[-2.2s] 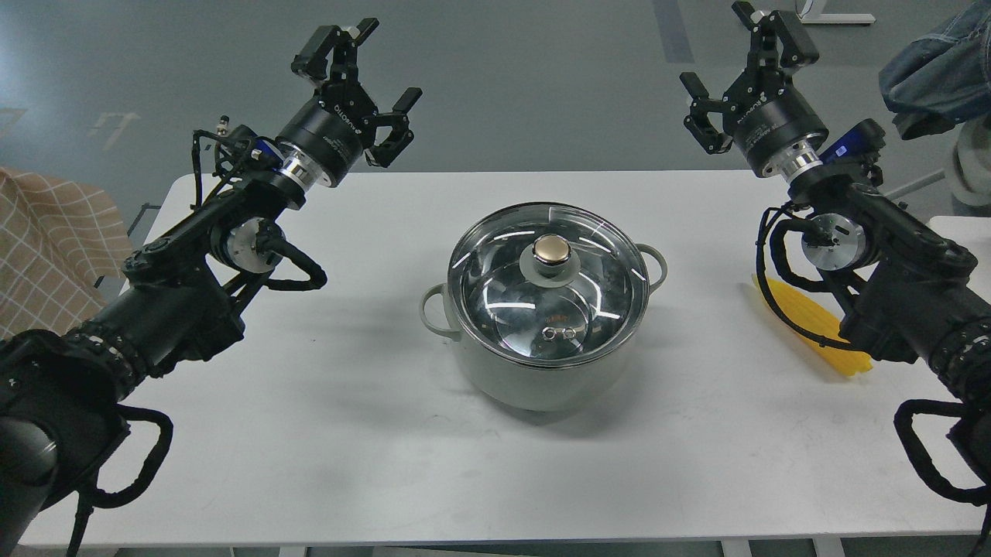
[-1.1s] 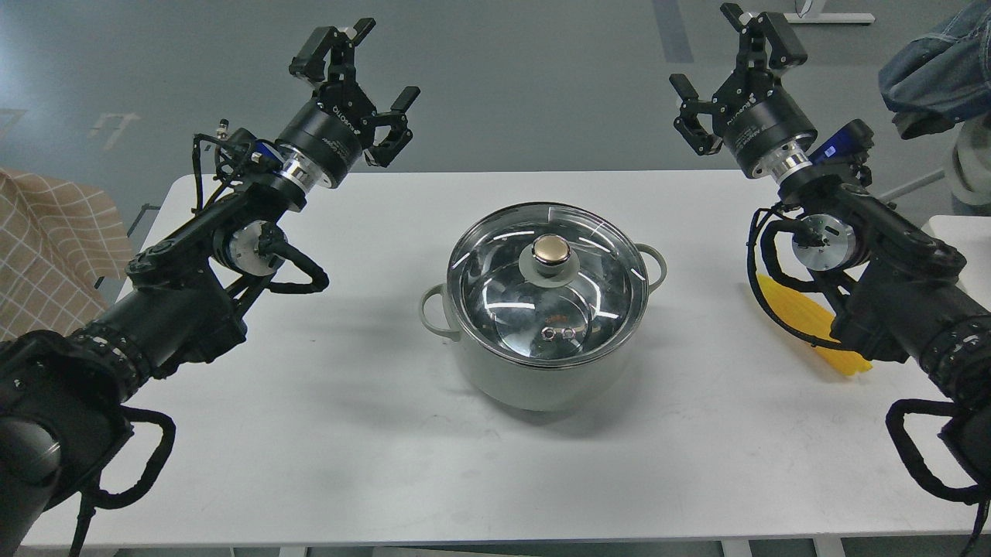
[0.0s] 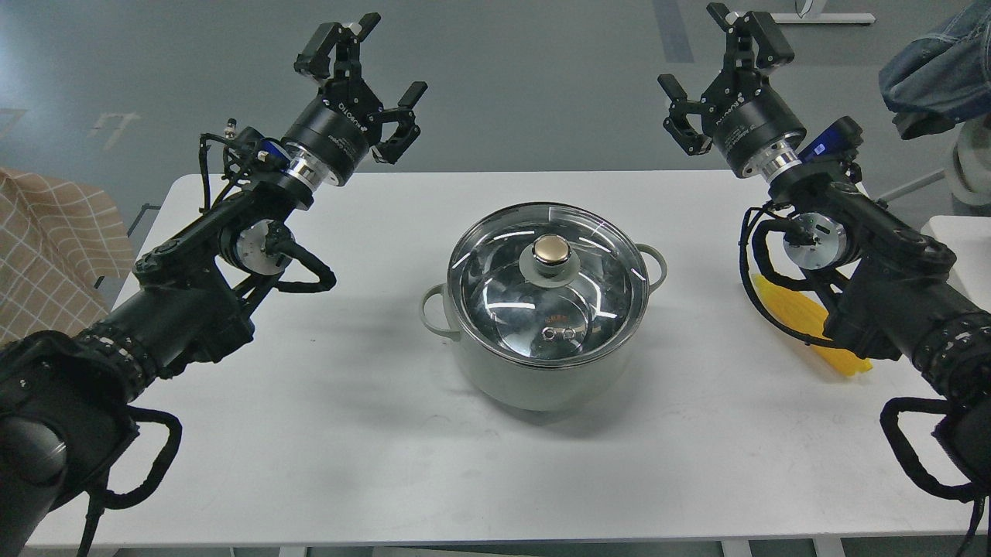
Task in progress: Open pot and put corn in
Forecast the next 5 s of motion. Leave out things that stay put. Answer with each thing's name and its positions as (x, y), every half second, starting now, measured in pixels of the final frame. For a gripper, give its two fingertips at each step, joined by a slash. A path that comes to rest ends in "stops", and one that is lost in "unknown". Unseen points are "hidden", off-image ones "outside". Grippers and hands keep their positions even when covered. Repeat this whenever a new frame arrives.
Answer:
glass pot lid with brass knob: (548, 283) (548, 283) (548, 283) (548, 283) (548, 283) (549, 279) (553, 257) (409, 220) (280, 245) (267, 291) (269, 320)
robot's left gripper: (373, 21)/(419, 83) outside/(438, 19) (601, 73)/(562, 63) (583, 250)/(551, 192) (572, 270)/(540, 223) (554, 252)/(553, 250) (551, 221)/(551, 221) (361, 168)/(361, 168) (266, 226)/(266, 226) (259, 280)/(259, 280) (267, 299)/(260, 296)
robot's right gripper: (708, 13)/(662, 79) (760, 30)/(713, 93) (794, 50)/(746, 111) (786, 56)/(739, 116) (779, 61)/(732, 121) (776, 60)/(730, 121) (776, 65)/(729, 125) (774, 61)/(727, 122) (774, 65)/(728, 125) stops

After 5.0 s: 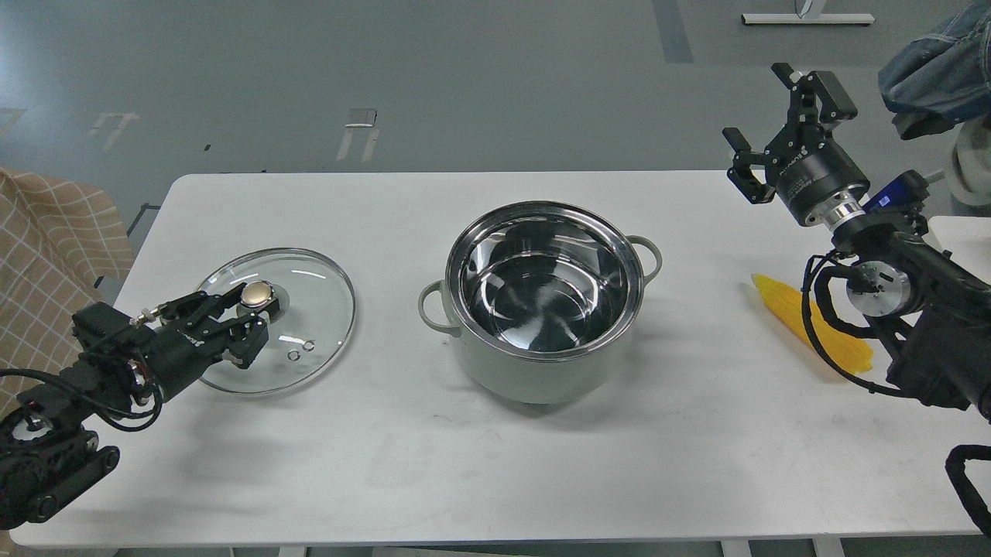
yellow corn cob: (815, 326) (815, 326) (815, 326) (815, 326) (815, 326) (813, 326) (801, 277) (734, 161) (601, 206) (548, 271) (544, 290)
robot's left gripper: (267, 299)/(259, 296) (279, 314)/(233, 293) (261, 218)/(213, 209) outside/(266, 47) outside/(306, 33) outside/(317, 34) outside/(316, 32) outside/(323, 31) outside/(323, 31) outside/(319, 25) outside/(319, 25)
robot's right gripper: (772, 72)/(726, 132) (770, 75)/(725, 134) (790, 65)/(746, 126) (781, 162)/(817, 186) (813, 292)/(867, 272) (794, 332)/(827, 318) (793, 329)/(798, 327) (739, 154)/(743, 150) (561, 238)/(565, 231) (534, 300)/(551, 271) (530, 309)/(560, 263)

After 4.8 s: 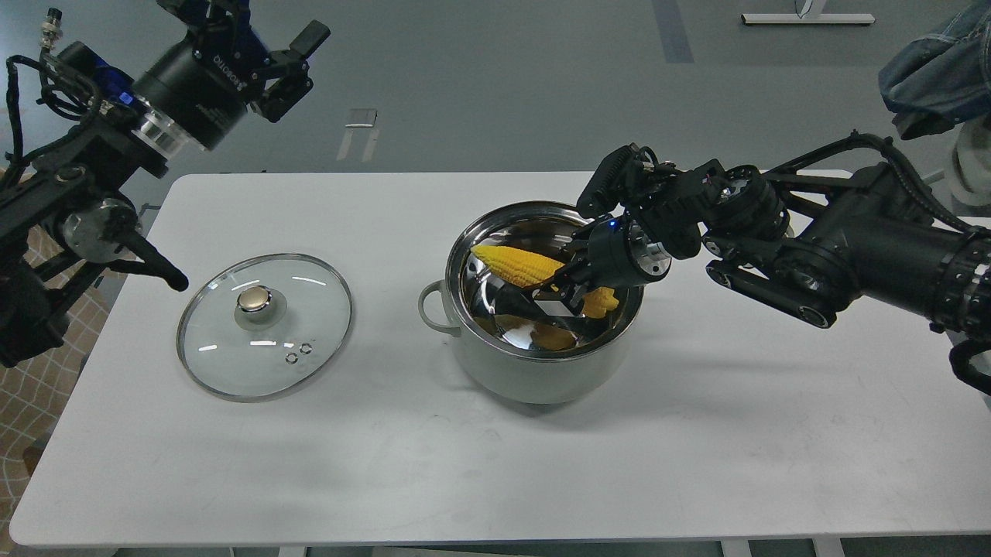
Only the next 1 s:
yellow corn cob: (545, 280) (542, 308) (539, 314)
robot's left gripper: outside/(319, 25) outside/(321, 27) outside/(340, 40)
robot's right gripper: (534, 310)/(562, 264) (503, 218)/(544, 183) outside/(620, 40)

